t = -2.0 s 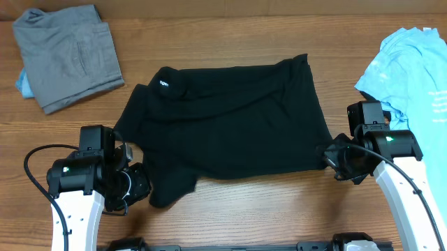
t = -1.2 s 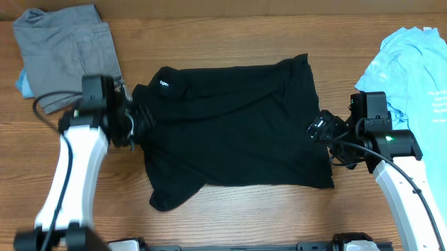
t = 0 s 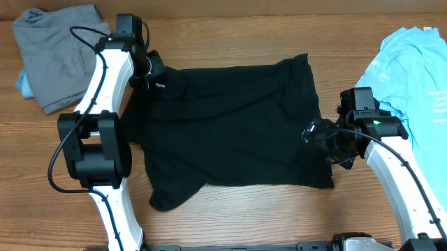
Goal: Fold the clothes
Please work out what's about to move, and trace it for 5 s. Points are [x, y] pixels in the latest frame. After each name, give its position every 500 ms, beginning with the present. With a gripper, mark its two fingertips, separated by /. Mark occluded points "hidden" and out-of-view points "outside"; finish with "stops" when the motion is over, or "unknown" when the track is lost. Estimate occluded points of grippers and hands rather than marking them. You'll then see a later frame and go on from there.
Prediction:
robot's left gripper: [151, 80]/[163, 74] [151, 83]/[163, 77] [151, 82]/[163, 77] [158, 83]/[160, 83] [160, 63]/[162, 62] [157, 68]/[162, 65] [156, 79]/[168, 74] [157, 83]/[170, 77] [157, 83]/[171, 76] [156, 83]/[171, 76] [161, 81]/[168, 78]
robot's right gripper: [301, 136]/[330, 154] [301, 136]/[330, 154] [301, 135]/[330, 153] [302, 135]/[330, 153] [302, 134]/[331, 152] [302, 109]/[331, 124] [295, 46]/[323, 57] [288, 53]/[312, 63] [288, 57]/[309, 64] [293, 61]/[308, 66] [303, 63]/[303, 63]

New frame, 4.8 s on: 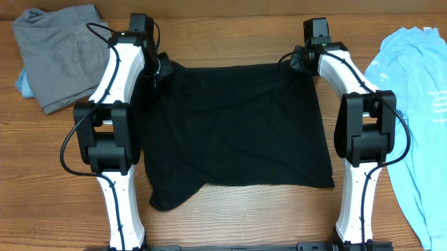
black t-shirt: [226, 129] [227, 129] [228, 129] [228, 129] [229, 134] [230, 140] stops
robot's left gripper: [157, 82]/[170, 77] [161, 77]/[168, 74] [161, 76]/[161, 76] [150, 83]/[150, 83] [140, 109]/[140, 109] [142, 128]/[142, 128] [130, 126]/[150, 123] [165, 105]/[165, 105] [169, 114]/[169, 114] [149, 120]/[150, 120] [140, 110]/[141, 110]
robot's right gripper: [301, 63]/[304, 64] [303, 63]/[303, 63] [304, 64]/[304, 64] [324, 53]/[324, 53] [325, 71]/[325, 71] [325, 81]/[325, 81] [310, 86]/[338, 100] [305, 88]/[313, 91] [300, 103]/[307, 106] [308, 113]/[308, 113] [314, 117]/[314, 117]

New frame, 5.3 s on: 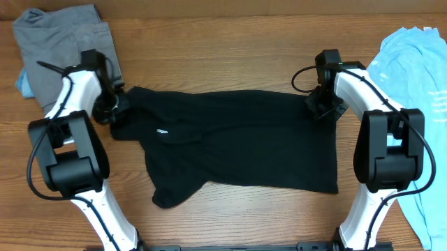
robot's left gripper: [123, 118]/[123, 118] [130, 84]/[131, 84] [186, 118]/[188, 118] [175, 130]/[176, 130] [141, 136]/[142, 136] [129, 110]/[142, 105] [128, 111]/[146, 104] [128, 111]/[146, 105] [128, 110]/[146, 104] [127, 110]/[147, 103] [156, 106]/[156, 106]
robot's right gripper: [320, 117]/[320, 117] [321, 103]/[323, 104] [316, 104]/[321, 107] [316, 118]/[317, 118] [321, 122]/[321, 122] [321, 104]/[352, 121] [314, 119]/[333, 132] [319, 126]/[320, 127] [327, 132]/[327, 132] [316, 137]/[340, 149] [322, 126]/[332, 132]

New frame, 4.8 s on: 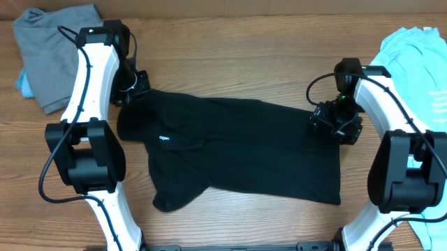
black t-shirt: [228, 149] [228, 149] [228, 149] [226, 149] [219, 149] [210, 150] stops
robot's left gripper: [140, 106]/[141, 106] [181, 111]/[182, 111] [174, 135]/[175, 135] [152, 137]/[152, 137] [146, 140]/[146, 140] [130, 128]/[130, 127] [104, 122]/[138, 104] [120, 144]/[160, 131] [132, 204]/[170, 190] [144, 231]/[178, 214] [138, 222]/[169, 202]
robot's right gripper: [315, 130]/[341, 143] [322, 128]/[329, 131] [320, 134]/[326, 137] [322, 131]/[326, 134] [321, 118]/[327, 122] [332, 97]/[334, 98] [329, 88]/[361, 109] [326, 117]/[363, 137] [313, 155]/[347, 174] [302, 166]/[333, 184] [302, 166]/[333, 184]

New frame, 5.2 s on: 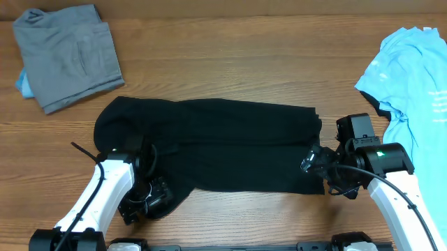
black t-shirt: [210, 150] [210, 150] [210, 150] [209, 149] [207, 143] [206, 134] [208, 130] stops
robot's left gripper: [138, 220]/[163, 203] [149, 211]/[149, 211] [153, 209]/[154, 209] [155, 215]/[155, 214] [161, 168]/[161, 168] [157, 126]/[157, 125] [152, 114]/[155, 112] [134, 136]/[164, 121] [127, 138]/[160, 121] [142, 167]/[175, 149] [159, 179]/[188, 159]
robot's right gripper: [301, 166]/[333, 184] [299, 175]/[325, 195] [303, 181]/[322, 203] [314, 196]/[314, 196] [311, 155]/[311, 155] [313, 124]/[313, 124] [310, 115]/[310, 115] [306, 103]/[330, 125] [315, 104]/[344, 127] [317, 118]/[348, 143] [317, 118]/[348, 143]

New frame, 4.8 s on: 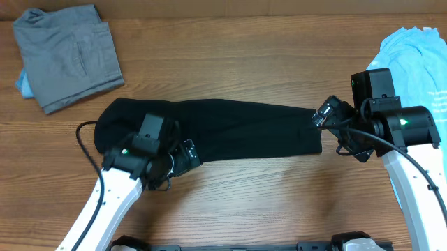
robot's left gripper: [166, 175]/[196, 157] [157, 171]/[184, 151] [161, 160]/[178, 147] [169, 152]/[169, 152] [169, 126]/[170, 125] [148, 134]/[165, 124] [165, 143]/[187, 130] [165, 136]/[178, 129] [170, 117]/[170, 117] [142, 132]/[170, 116] [166, 139]/[166, 139]
robot's right gripper: [317, 118]/[348, 143] [316, 119]/[348, 142] [316, 120]/[348, 144] [316, 120]/[348, 143] [316, 119]/[348, 142] [310, 120]/[341, 142] [309, 120]/[340, 142] [309, 120]/[340, 142] [309, 120]/[340, 142] [307, 114]/[338, 134] [304, 125]/[304, 125]

